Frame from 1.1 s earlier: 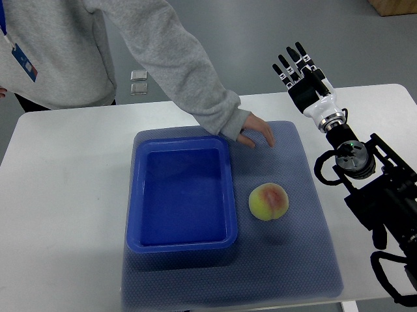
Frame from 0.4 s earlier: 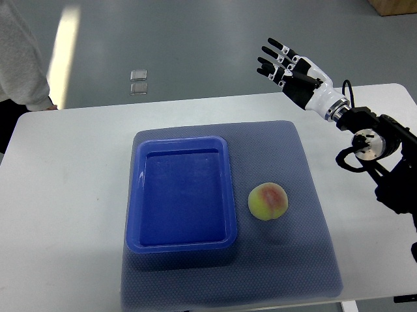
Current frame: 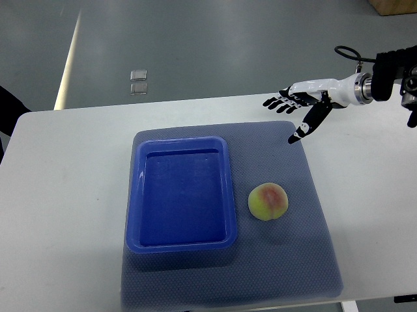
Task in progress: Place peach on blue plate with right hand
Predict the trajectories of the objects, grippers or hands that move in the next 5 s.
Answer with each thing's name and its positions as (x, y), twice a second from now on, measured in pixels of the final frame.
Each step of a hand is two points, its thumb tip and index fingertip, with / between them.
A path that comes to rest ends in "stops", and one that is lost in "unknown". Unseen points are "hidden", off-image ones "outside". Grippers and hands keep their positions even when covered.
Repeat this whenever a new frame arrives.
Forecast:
yellow-red peach: (268, 201) (268, 201) (268, 201) (268, 201) (273, 168) (278, 121) (256, 85) (180, 146) (179, 175) (179, 184) (179, 184)
black and white robot hand: (290, 142)/(264, 105) (291, 179)/(250, 144) (285, 208)/(248, 175) (281, 217)/(246, 183) (282, 184)/(250, 154) (283, 138)/(254, 111) (261, 104)/(231, 72) (185, 161)/(159, 135) (190, 189)/(161, 159) (207, 130)/(180, 95) (227, 51)/(202, 9)

